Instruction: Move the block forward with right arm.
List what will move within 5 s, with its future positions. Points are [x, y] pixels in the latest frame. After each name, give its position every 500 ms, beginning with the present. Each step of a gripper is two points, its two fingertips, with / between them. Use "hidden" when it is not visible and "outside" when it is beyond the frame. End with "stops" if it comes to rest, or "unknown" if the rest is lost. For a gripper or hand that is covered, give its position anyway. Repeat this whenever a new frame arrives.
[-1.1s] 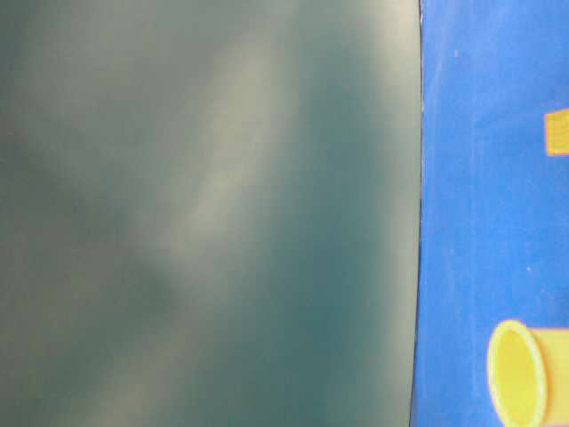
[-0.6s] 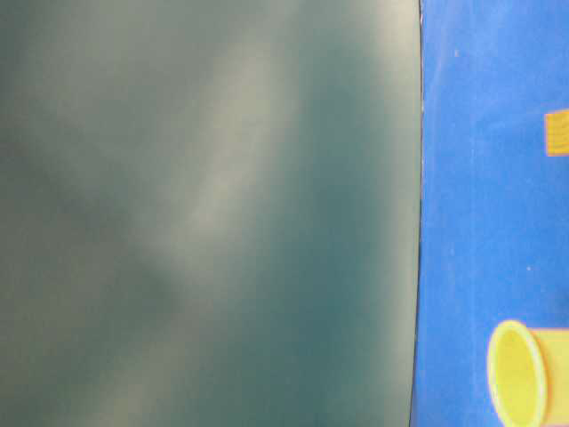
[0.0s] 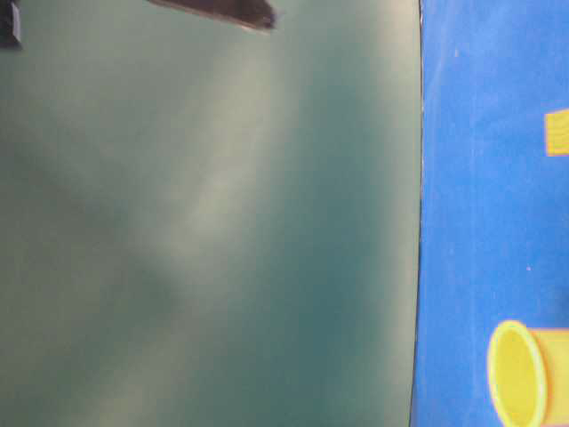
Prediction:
orange block: [566, 133] [566, 133] [566, 133] [566, 133] [566, 133] [566, 132] [561, 129] [385, 96] [255, 74] [249, 21] [253, 0]
robot gripper: [273, 20]/[265, 24] [332, 75]/[315, 77] [446, 107]/[420, 104] [545, 135]/[513, 127] [567, 139]/[554, 129] [567, 131]/[567, 125] [566, 125]/[563, 122] [399, 85]/[382, 90] [263, 59]/[247, 74] [255, 15]/[236, 38] outside

